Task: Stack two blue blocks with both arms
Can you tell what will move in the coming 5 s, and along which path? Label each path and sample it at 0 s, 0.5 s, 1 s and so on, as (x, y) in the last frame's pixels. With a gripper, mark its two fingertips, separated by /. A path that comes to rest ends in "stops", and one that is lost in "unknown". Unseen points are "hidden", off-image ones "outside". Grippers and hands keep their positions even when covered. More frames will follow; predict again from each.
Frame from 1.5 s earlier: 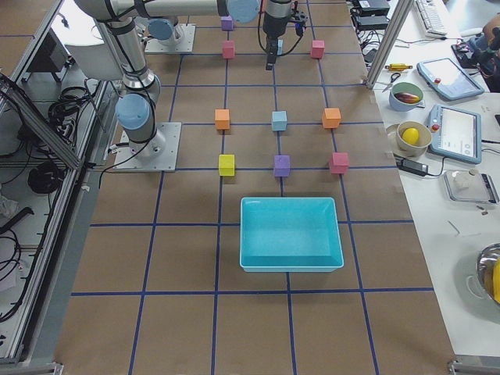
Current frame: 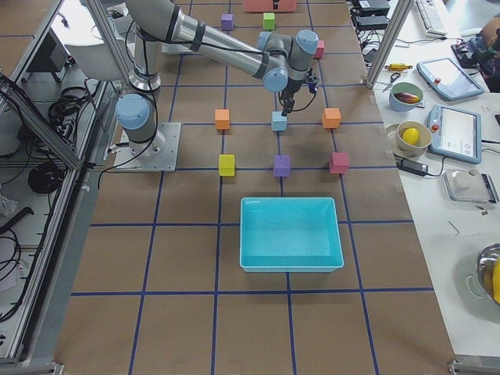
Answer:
light blue block: (279, 120) (279, 120) (286, 115) (297, 106) (305, 96) (311, 86) (314, 82) stops
light blue block: hidden (276, 48) hidden hidden hidden (276, 48) (280, 43) (287, 35) (291, 33) (295, 35) (299, 38)
left gripper: (285, 116)/(284, 107) (281, 124)/(280, 114) (286, 120)/(286, 111) (296, 109)/(296, 102) (304, 99)/(304, 92) (310, 89)/(310, 82) (313, 84)/(313, 78) (313, 85)/(313, 78) (313, 86)/(313, 77) (312, 82)/(312, 74) (312, 78)/(312, 70)
right gripper: (276, 9)/(276, 3) (278, 32)/(278, 25) (278, 44)/(278, 37) (277, 49)/(277, 42) (277, 51)/(277, 44) (277, 50)/(277, 44) (281, 45)/(281, 40) (287, 38)/(287, 32) (291, 34)/(291, 29) (295, 36)/(295, 31) (300, 40)/(300, 34)

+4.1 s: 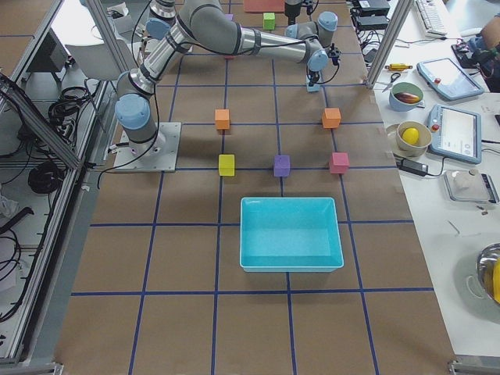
light blue block: (291, 32) (296, 35) (300, 38) (305, 45) (310, 54) (316, 64) (316, 69) stops
left gripper: (312, 86)/(312, 77) (312, 81)/(312, 73) (312, 77)/(312, 69) (302, 76)/(302, 68) (286, 78)/(286, 70) (269, 80)/(269, 72) (267, 78)/(267, 70) (269, 78)/(269, 70) stops
right gripper: (291, 34)/(291, 28) (296, 37)/(296, 32) (300, 41)/(300, 35) (306, 48)/(305, 42) (312, 57)/(311, 51) (318, 67)/(317, 61) (318, 72)/(317, 65) (318, 69)/(317, 62) (319, 64)/(318, 56) outside outside

